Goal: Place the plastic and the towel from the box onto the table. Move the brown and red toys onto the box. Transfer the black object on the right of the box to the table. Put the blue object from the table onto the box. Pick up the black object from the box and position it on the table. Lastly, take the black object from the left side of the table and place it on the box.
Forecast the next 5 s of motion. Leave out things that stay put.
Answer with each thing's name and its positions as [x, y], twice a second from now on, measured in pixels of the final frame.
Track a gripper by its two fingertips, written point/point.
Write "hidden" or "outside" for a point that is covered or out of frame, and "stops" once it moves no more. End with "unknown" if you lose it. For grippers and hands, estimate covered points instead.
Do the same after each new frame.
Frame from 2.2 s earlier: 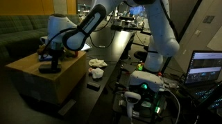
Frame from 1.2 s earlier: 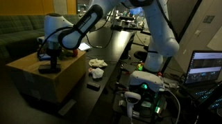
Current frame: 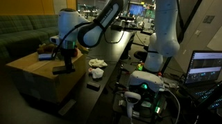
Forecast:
black rectangular block: [63, 70] [75, 82] [80, 92] [83, 96] stops
gripper: [66, 67]/[68, 73] [78, 79]/[80, 85] [82, 88]/[85, 94] [85, 93]/[86, 98] [85, 92]/[86, 98] [84, 89]/[86, 98] [83, 89]/[83, 98] [79, 93]/[77, 103] [76, 98]/[72, 109] [73, 97]/[69, 108] [73, 99]/[69, 110]

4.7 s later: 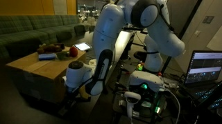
long black rectangular block: [67, 108] [67, 108] [67, 108] [67, 108] [67, 109] [67, 109] [65, 110] [58, 113] stops
gripper: [73, 97]/[69, 108] [73, 99]/[69, 111] [73, 99]/[69, 111] [74, 101]/[71, 113] [74, 102]/[72, 114] [73, 102]/[70, 112] [72, 103]/[71, 110] [73, 110]/[73, 110] [71, 111]/[71, 111] [61, 104]/[59, 110] [60, 103]/[57, 113]

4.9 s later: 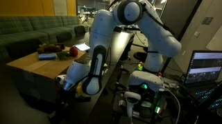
long black rectangular block: [58, 113] [58, 113] [58, 113] [58, 113] [57, 113] [57, 112] [59, 111] [63, 103] [62, 83] [59, 71] [55, 65]
gripper: [60, 102]/[57, 113] [61, 103]/[58, 114] [63, 102]/[61, 113] [65, 103]/[64, 114] [65, 105]/[64, 112] [65, 107]/[64, 110] [67, 106]/[67, 110] [72, 100]/[73, 103] [72, 82]/[72, 85] [67, 65]/[67, 68] [63, 62]/[62, 65]

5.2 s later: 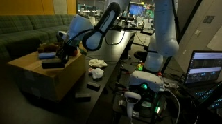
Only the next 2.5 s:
gripper: [62, 63]/[61, 66] [61, 61]/[61, 64] [61, 60]/[60, 65] [63, 50]/[62, 58] [76, 42]/[75, 48] [95, 30]/[93, 33]

